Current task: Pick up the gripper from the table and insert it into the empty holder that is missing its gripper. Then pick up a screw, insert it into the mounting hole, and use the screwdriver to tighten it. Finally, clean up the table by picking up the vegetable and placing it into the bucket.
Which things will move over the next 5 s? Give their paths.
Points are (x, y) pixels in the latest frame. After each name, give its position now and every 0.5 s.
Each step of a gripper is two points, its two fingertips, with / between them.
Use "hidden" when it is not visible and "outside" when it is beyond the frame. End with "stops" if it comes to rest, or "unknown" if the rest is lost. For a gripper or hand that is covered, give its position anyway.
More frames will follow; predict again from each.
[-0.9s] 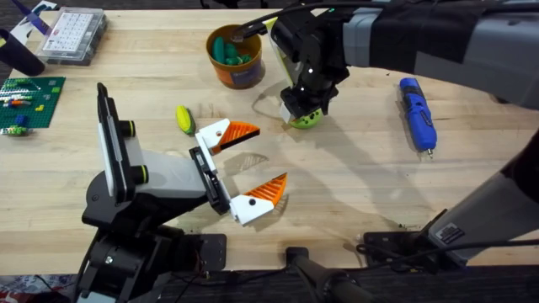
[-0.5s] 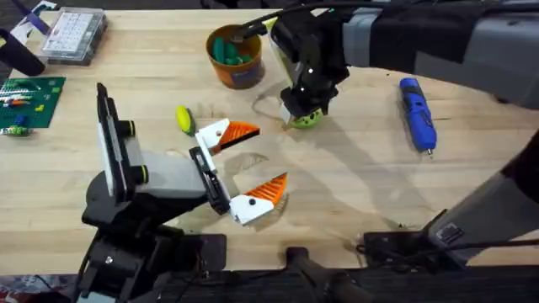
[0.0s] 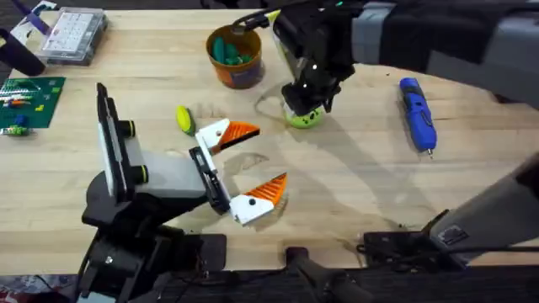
robot's right gripper: (299, 113)/(301, 112) (297, 109)/(334, 88) (315, 126)/(354, 104) (325, 142)/(364, 123) (307, 137)/(343, 121) (296, 137)/(327, 117) (296, 129)/(316, 115) (304, 123)/(323, 111) (305, 123)/(320, 113) (304, 124)/(317, 116) (301, 118)/(313, 110)

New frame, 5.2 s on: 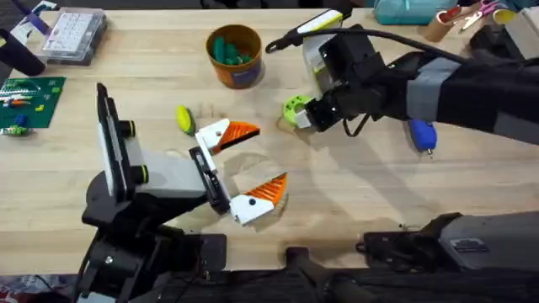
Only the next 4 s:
robot's right gripper: (302, 117)/(312, 111) (307, 114)/(307, 114) (305, 114)/(305, 114) (306, 114)/(306, 114) (314, 88)/(314, 88) (290, 88)/(290, 88) (262, 94)/(262, 94) (254, 85)/(254, 85) (231, 91)/(231, 91)

